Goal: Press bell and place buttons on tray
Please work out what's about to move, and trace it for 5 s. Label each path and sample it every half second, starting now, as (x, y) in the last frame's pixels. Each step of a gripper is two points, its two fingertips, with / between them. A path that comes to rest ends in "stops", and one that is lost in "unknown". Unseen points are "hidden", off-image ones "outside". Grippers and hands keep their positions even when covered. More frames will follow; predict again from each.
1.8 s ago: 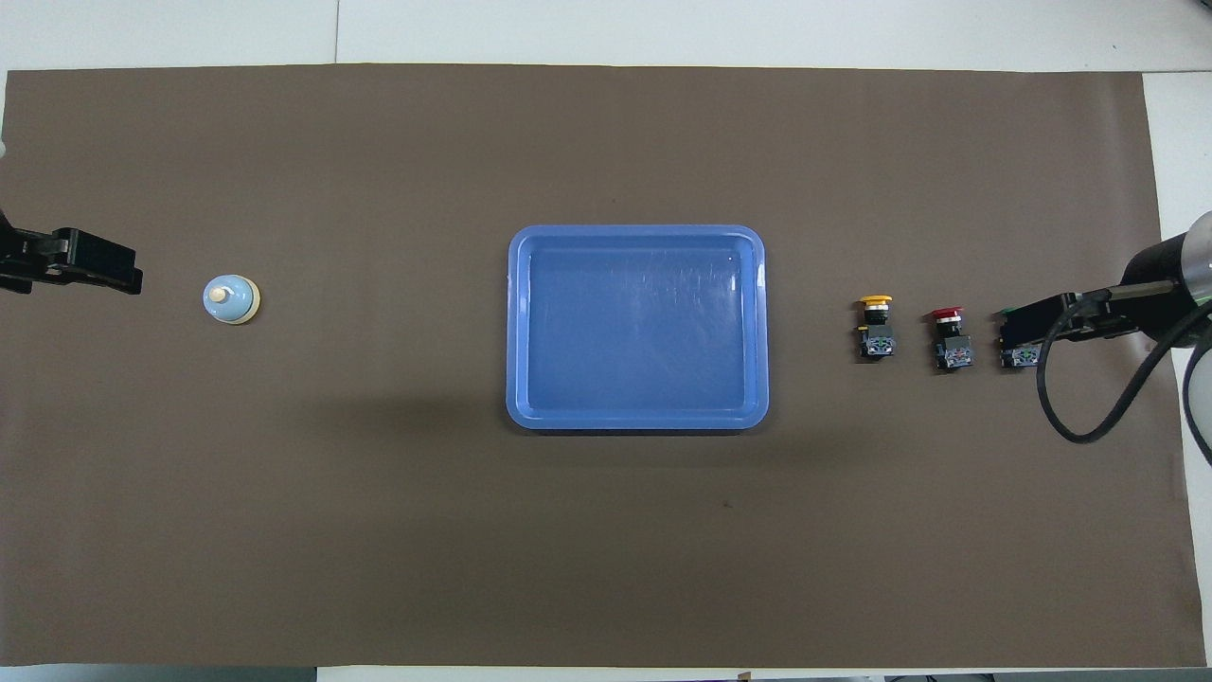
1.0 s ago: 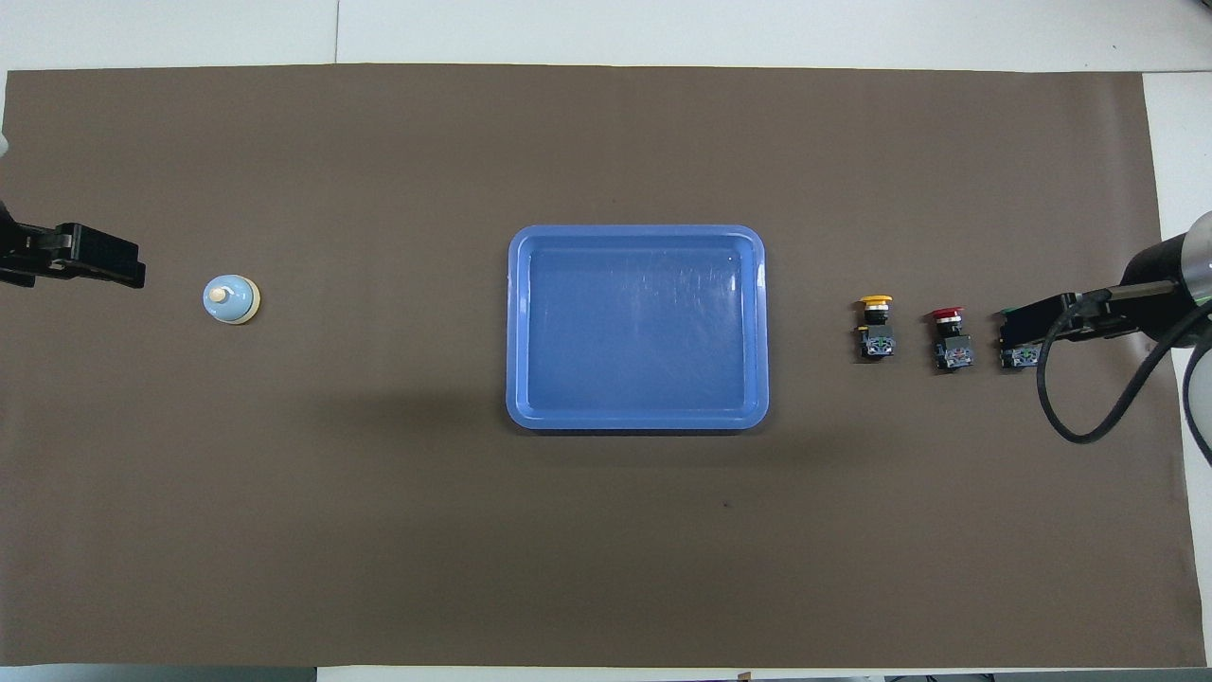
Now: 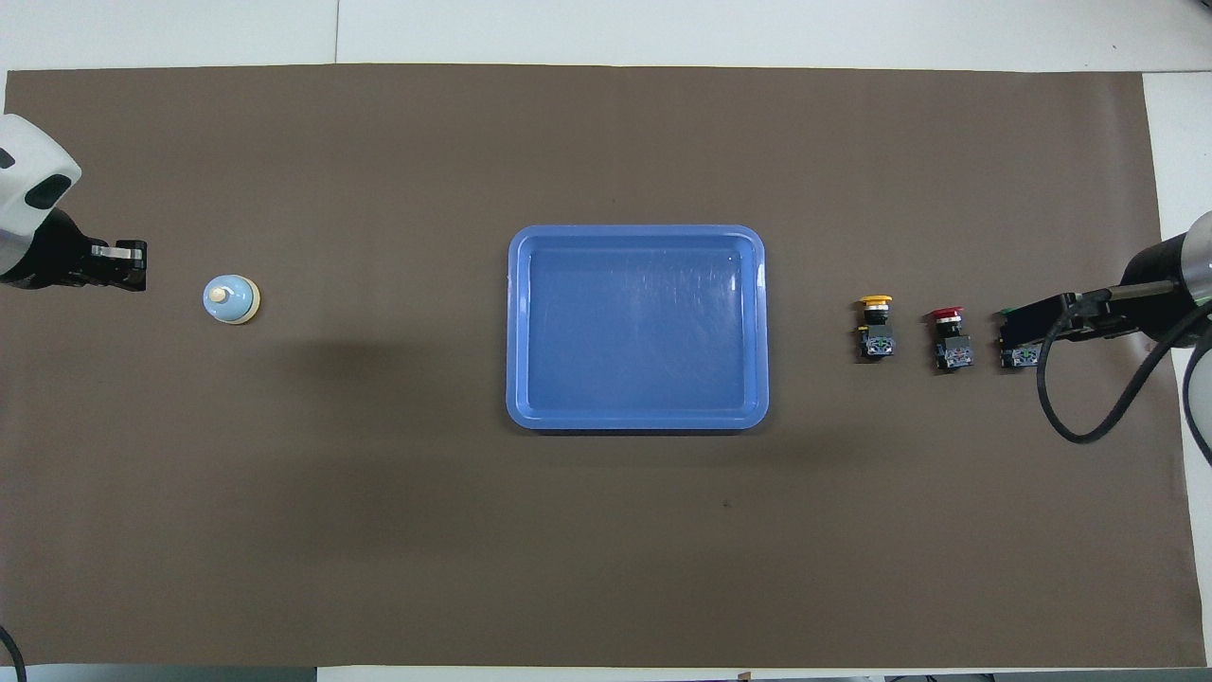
robot's left gripper: (124, 268)/(124, 268) (157, 270)/(156, 270) (186, 270)/(185, 270) (199, 277)/(198, 277) (159, 267)/(134, 268) (121, 309)/(22, 311) (121, 325)/(18, 325) (106, 322)/outside stops
robot's right gripper: (1104, 326)/(1011, 335) (1104, 326)/(1011, 335) (1104, 326)/(1011, 335) (1104, 326)/(1011, 335) (1104, 326)/(1011, 335) (1104, 326)/(1011, 335) (1104, 326)/(1011, 335) (1104, 326)/(1011, 335) (1104, 326)/(1011, 335) (1120, 321)/(1026, 329) (1111, 284)/(1029, 283)

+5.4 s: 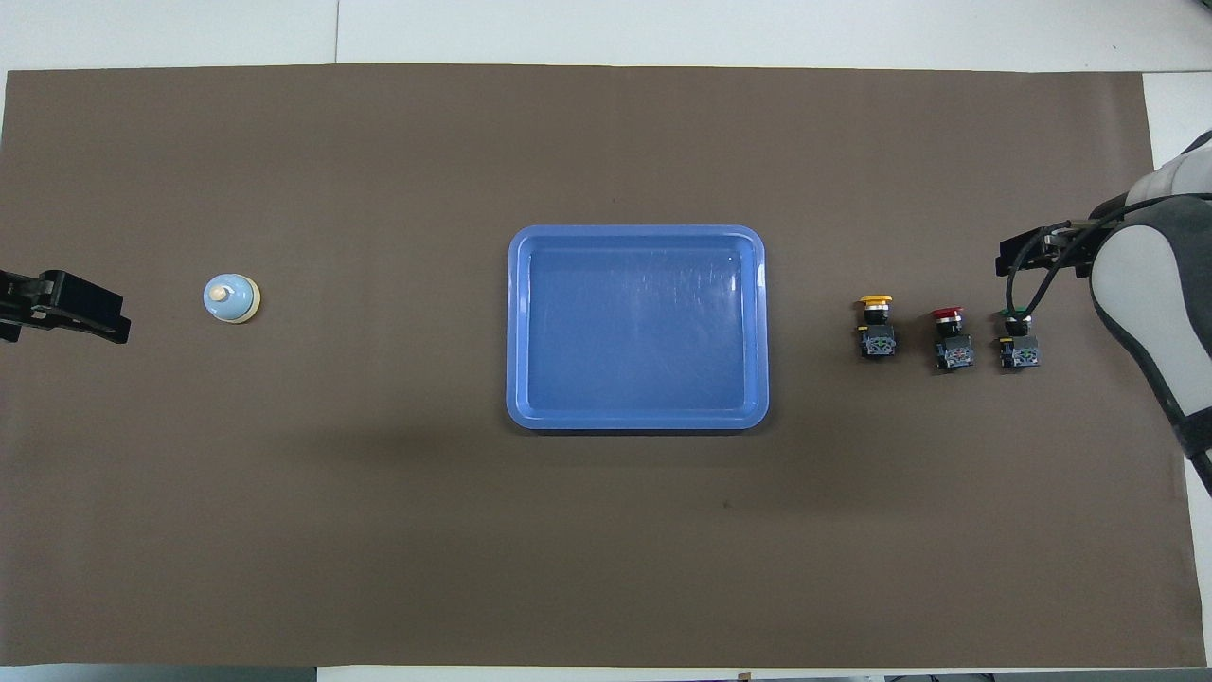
green push button: (1019, 339) (1019, 339) (1019, 339) (1019, 339) (1020, 339) (1006, 311) (962, 260) hidden hidden (703, 305) (703, 305)
robot's right gripper: (1076, 274)/(1002, 271) (1072, 320)/(1003, 314) (1064, 335)/(997, 333) (1066, 339)/(1000, 342) (1056, 349)/(1009, 350) (1050, 324)/(1020, 327) (886, 275)/(854, 276) (734, 312)/(705, 310) (729, 315)/(692, 311) (880, 257)/(806, 254) (1007, 280)/(936, 282)

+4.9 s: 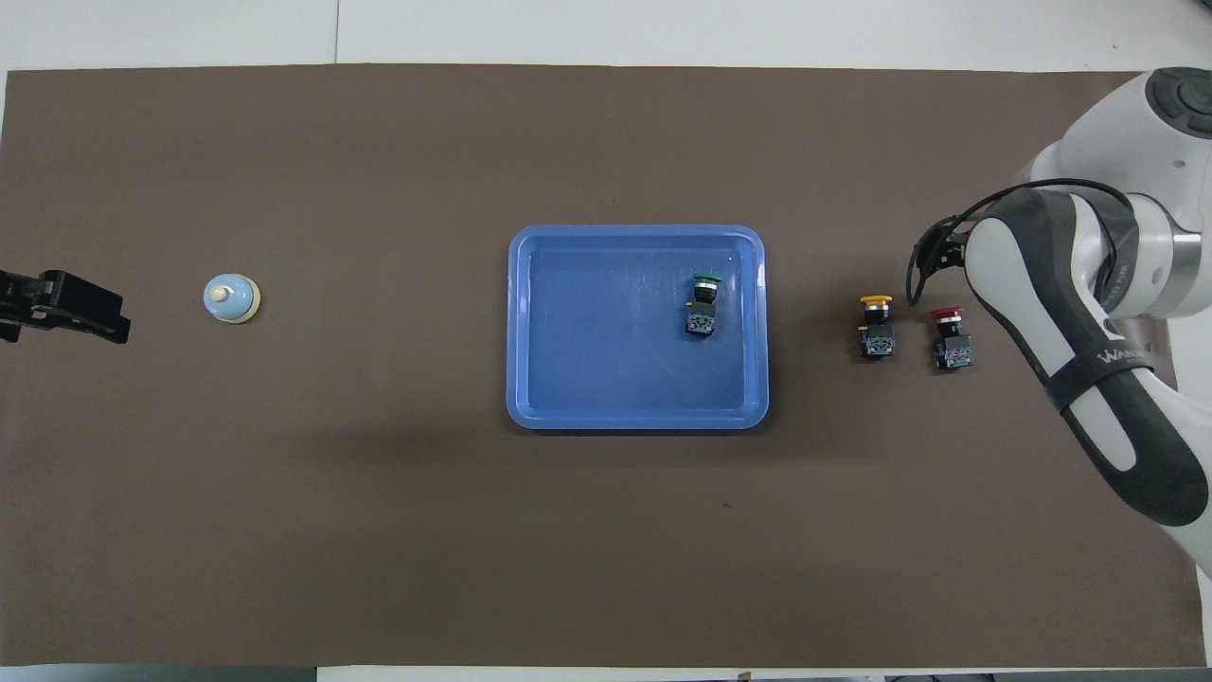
red push button: (951, 339) (951, 339) (951, 339) (949, 329) (947, 311) hidden hidden hidden (631, 307) stops
robot's right gripper: (1000, 269)/(929, 270) (989, 311)/(921, 315) (977, 331)/(912, 335) (956, 336)/(929, 338) (954, 272)/(922, 274) (717, 291)/(687, 286) (646, 299)/(619, 293) (660, 303)/(613, 289) (828, 243)/(755, 230) (907, 287)/(836, 288) (899, 331)/(832, 329)

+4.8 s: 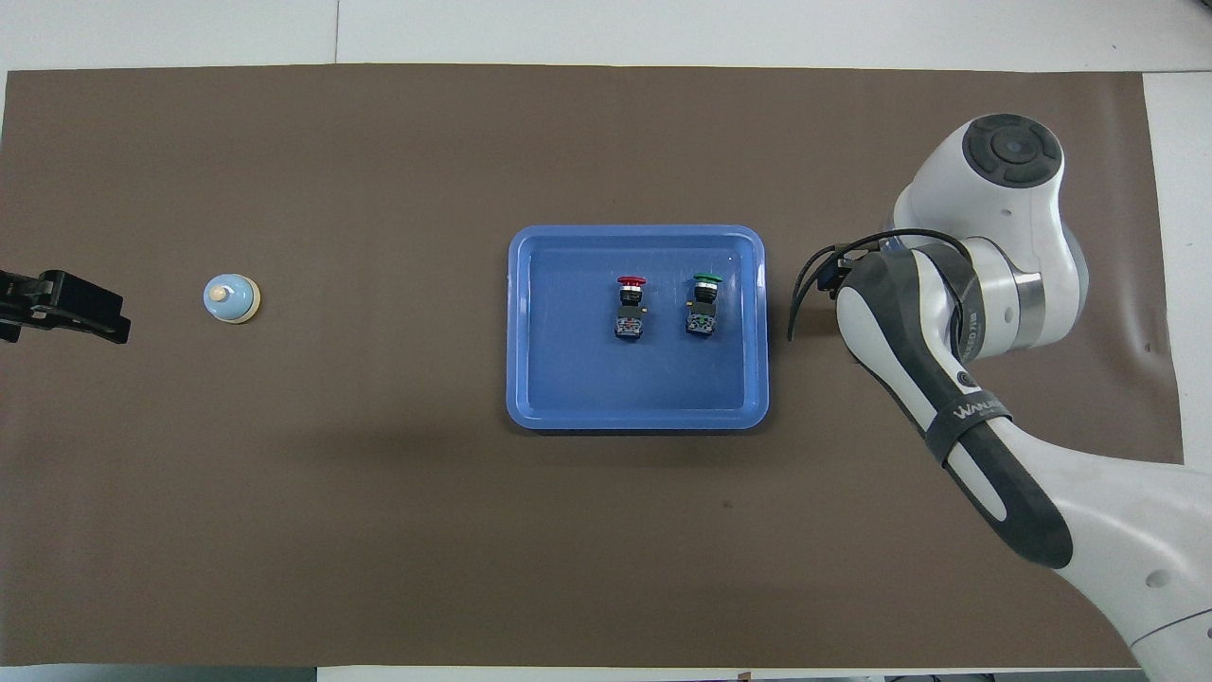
yellow push button: hidden (877, 327) (877, 323) (798, 272) hidden hidden hidden (589, 324) stops
robot's left gripper: (108, 320)/(2, 320) (108, 320)/(2, 320) (108, 320)/(2, 320) (108, 320)/(2, 320) (108, 320)/(2, 320) (108, 320)/(2, 320) (108, 320)/(2, 320) (108, 320)/(2, 320) (108, 320)/(2, 320) (108, 320)/(2, 320) (103, 283)/outside
robot's right gripper: (908, 317)/(839, 316) (898, 338)/(833, 335) (889, 336)/(861, 335) (817, 280)/(786, 277) (622, 315)/(592, 310) (599, 330)/(570, 325) (617, 337)/(566, 329) (746, 260)/(667, 257) (999, 260)/(902, 261) (1094, 299)/(996, 296) (1116, 299)/(1020, 294)

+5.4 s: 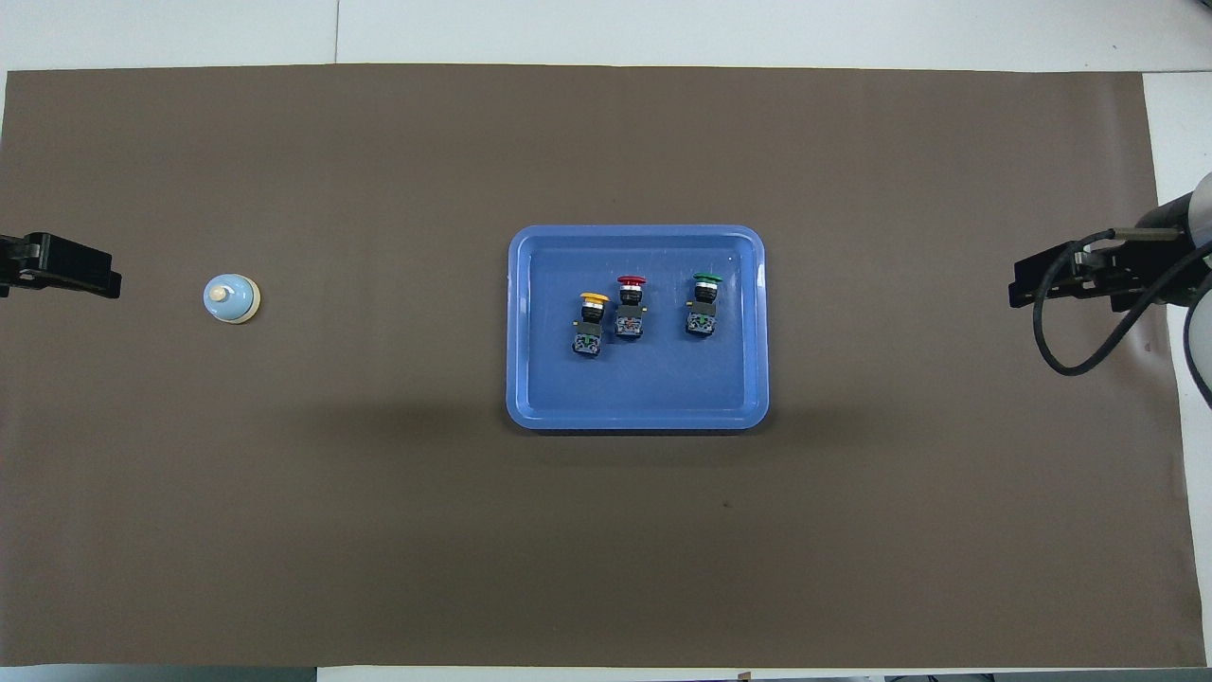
robot's left gripper: (98, 273)/outside (97, 273)/outside (95, 273)/outside (88, 274)/(6, 276) (93, 282)/(92, 282) (145, 275)/(144, 275) (193, 285)/(192, 285) (203, 296)/(202, 296) (159, 274)/(111, 273) (111, 307)/(8, 307) (109, 311)/outside

